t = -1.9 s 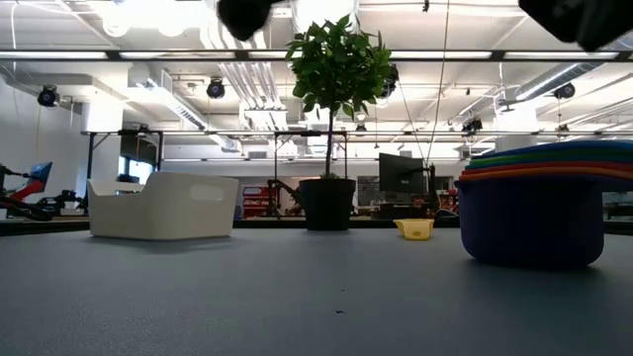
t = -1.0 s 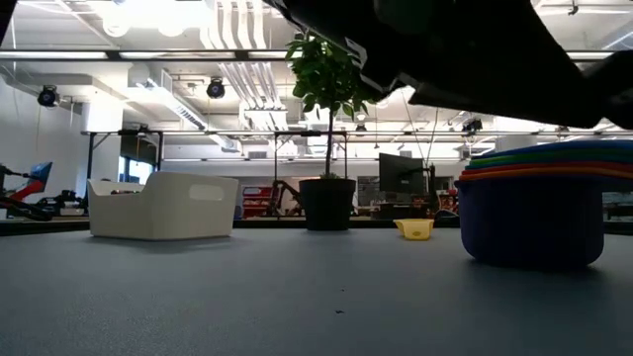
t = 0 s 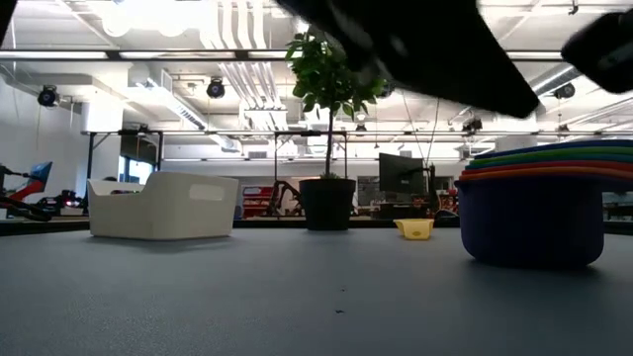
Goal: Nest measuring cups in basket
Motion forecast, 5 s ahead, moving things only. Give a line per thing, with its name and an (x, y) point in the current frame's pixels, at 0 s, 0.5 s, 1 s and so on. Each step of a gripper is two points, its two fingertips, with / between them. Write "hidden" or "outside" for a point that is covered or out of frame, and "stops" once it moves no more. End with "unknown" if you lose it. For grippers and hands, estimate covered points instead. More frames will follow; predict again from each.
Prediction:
yellow measuring cup: (414, 228) (414, 228) (414, 228) (414, 228) (414, 228) (414, 228) (417, 228) (418, 226) (424, 224) (429, 226) (428, 229)
robot's left gripper: (539, 117)/(539, 117) (386, 15)/(386, 15) (276, 29)/(276, 29) (233, 29)/(233, 29) (231, 33)/(231, 33) (233, 29)/(233, 29) stops
robot's right gripper: outside (511, 84)/(510, 84) (418, 114)/(418, 114) (398, 163)/(399, 163) (410, 183)/(422, 181) (397, 200)/(429, 198) (405, 223)/(438, 223) (416, 226)/(431, 226) (414, 209)/(428, 210) (411, 151)/(416, 153) (410, 193)/(427, 195)

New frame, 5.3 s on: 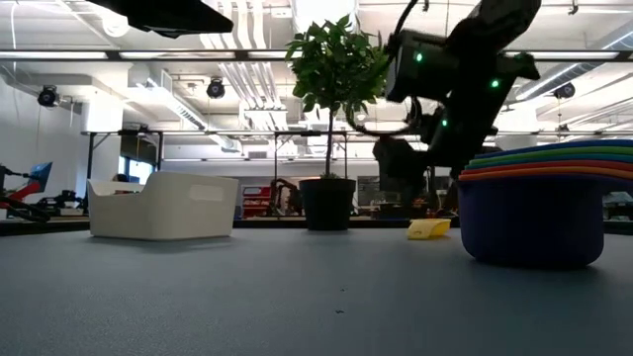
yellow measuring cup: (428, 229) (429, 228) (420, 221) (416, 187) (430, 151) (471, 110) (513, 70) (539, 78) (556, 119) (568, 151) (564, 151)
robot's right gripper: (406, 205)/(443, 206) (413, 230)/(452, 226) (419, 229)/(436, 227) (418, 203)/(435, 203) (418, 138)/(435, 147) (445, 26)/(460, 52) (536, 9)/(551, 39) (576, 83)/(587, 100) (613, 124)/(623, 139) outside outside

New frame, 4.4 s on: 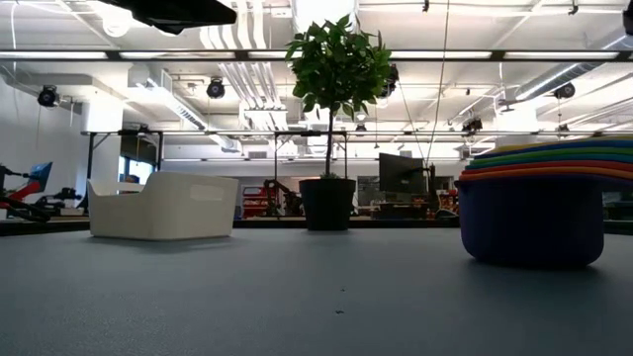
robot's left gripper: (237, 18)/(237, 18) (237, 18)/(237, 18) (237, 18)/(237, 18) (237, 18)/(237, 18) (237, 18)/(237, 18) outside outside outside outside (489, 73)/(519, 65) (529, 91)/(554, 100)
robot's right gripper: outside outside outside outside (568, 103)/(568, 103) (515, 86)/(515, 86) (540, 81)/(539, 82) (558, 66)/(527, 72) outside outside outside

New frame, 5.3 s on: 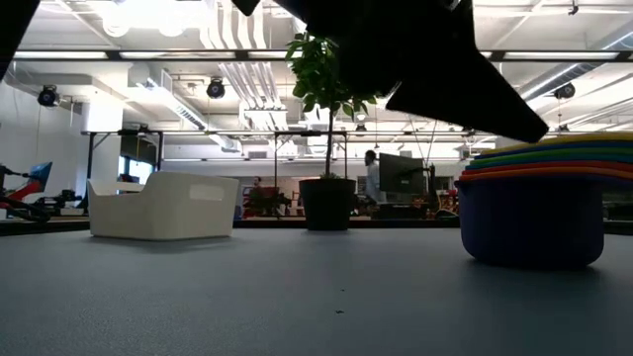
yellow measuring cup: (561, 151) (563, 142) (565, 134) (564, 138) (561, 151) (560, 150) (553, 159) (555, 160) (566, 150) stops
robot's left gripper: (527, 111)/(541, 126) (529, 146)/(538, 166) (532, 177)/(543, 205) (525, 142)/(537, 157) (524, 155)/(530, 178) (512, 156)/(513, 181) (531, 157)/(504, 202) (504, 179)/(473, 223) (527, 160)/(508, 199) (535, 169)/(519, 204) (541, 183)/(524, 222)

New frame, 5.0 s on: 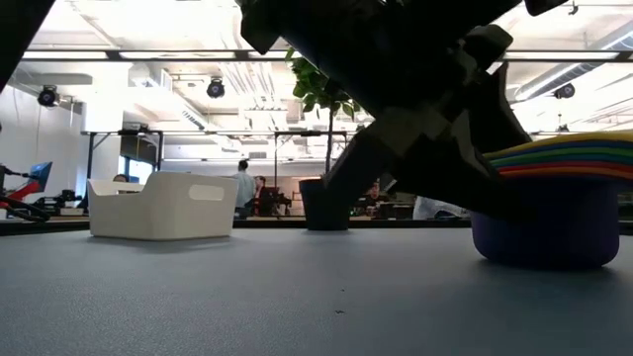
yellow measuring cup: (566, 150) (566, 150) (564, 153) (562, 154) (557, 156) (547, 156) (542, 159) stops
stack of multicolored measuring cups: (551, 203) (551, 203) (546, 203) (543, 204) (536, 204) (523, 202) (517, 201) stops
robot's left gripper: (541, 183)/(524, 222) (540, 185)/(526, 221) (536, 189)/(528, 212) (533, 185)/(525, 206) (525, 177)/(519, 196) (517, 144)/(513, 159) (499, 167)/(494, 181) (500, 178)/(492, 202) (501, 188)/(493, 221) (496, 193)/(492, 212) (495, 197)/(493, 208)

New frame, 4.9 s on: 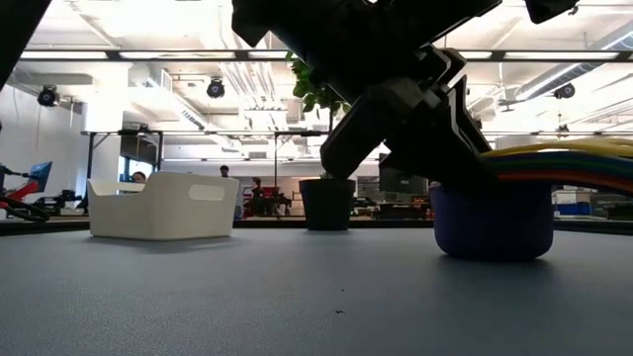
yellow measuring cup: (540, 156) (539, 158) (530, 164) (518, 124) (376, 87) (256, 103) (197, 126) (179, 154) (170, 179) (168, 189) (168, 189)
stack of multicolored measuring cups: (512, 201) (511, 201) (500, 201) (485, 161) (364, 115) (247, 123) (188, 144) (168, 172) (157, 196) (155, 206) (155, 206)
robot's left gripper: (495, 196)/(493, 209) (494, 188)/(493, 198) (482, 177)/(481, 188) (469, 143)/(467, 151) (366, 103)/(363, 108) (235, 85)/(234, 88) (179, 137)/(178, 141) (164, 163)/(166, 166) (157, 183)/(159, 186) (153, 195)/(155, 199) (153, 194)/(157, 200)

